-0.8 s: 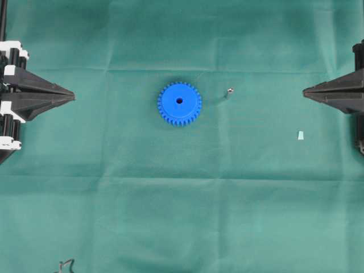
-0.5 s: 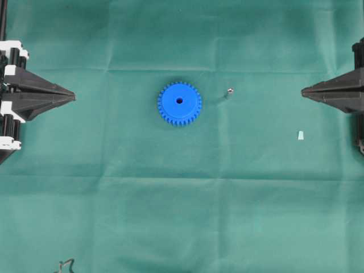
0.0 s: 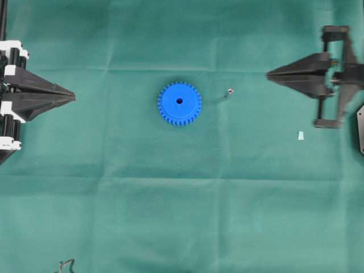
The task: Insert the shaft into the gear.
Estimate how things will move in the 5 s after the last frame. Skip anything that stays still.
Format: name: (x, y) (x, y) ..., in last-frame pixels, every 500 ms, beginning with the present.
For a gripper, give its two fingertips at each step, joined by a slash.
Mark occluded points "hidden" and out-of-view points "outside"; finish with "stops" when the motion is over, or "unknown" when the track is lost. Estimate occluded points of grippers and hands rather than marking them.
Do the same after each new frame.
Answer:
small metal shaft: (229, 93) (229, 93) (229, 93) (230, 92) (227, 85) (207, 82) (177, 89) (177, 94) (179, 101) stops
robot's right gripper: (268, 80)/(269, 76) (223, 105)/(229, 72) (218, 103)/(224, 75) (221, 93)/(222, 87) (223, 83)/(224, 77) (200, 88)/(201, 81) (169, 90)/(170, 83) (169, 99)/(170, 92) (170, 101)/(171, 95) (168, 116)/(173, 81) (167, 110)/(172, 73)

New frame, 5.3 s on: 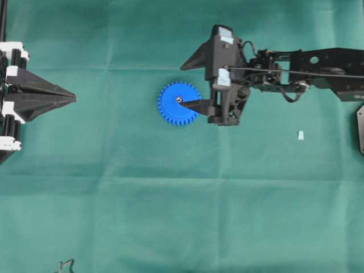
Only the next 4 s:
robot's left gripper: (46, 99)/(46, 103) (46, 98)/(45, 103) (41, 97)/(41, 101) (41, 97)/(40, 101) (41, 98)/(41, 102) (41, 98)/(41, 102) (36, 98)/(36, 102) stops
robot's right gripper: (174, 104)/(180, 65) (232, 97)/(237, 53) (307, 94)/(310, 46) (307, 96)/(310, 48) (307, 96)/(310, 49) (307, 97)/(310, 50) stops

